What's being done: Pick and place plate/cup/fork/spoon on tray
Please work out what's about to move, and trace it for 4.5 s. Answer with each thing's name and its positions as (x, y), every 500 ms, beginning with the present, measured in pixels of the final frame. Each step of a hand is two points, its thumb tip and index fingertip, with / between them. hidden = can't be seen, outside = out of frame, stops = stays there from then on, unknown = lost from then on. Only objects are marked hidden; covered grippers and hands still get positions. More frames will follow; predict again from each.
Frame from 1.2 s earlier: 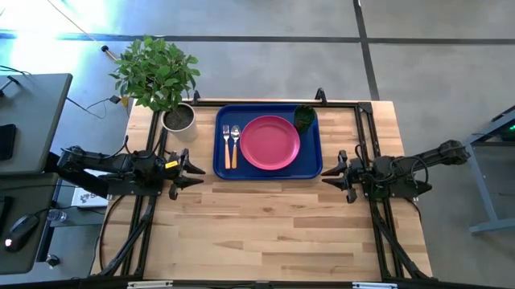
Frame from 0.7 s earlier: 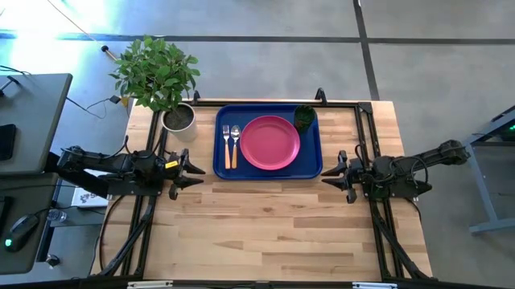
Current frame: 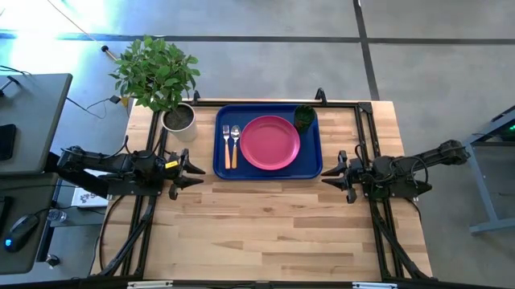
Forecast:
human hand: outside (0, 246)/(6, 233) (1, 238)/(15, 226) stops

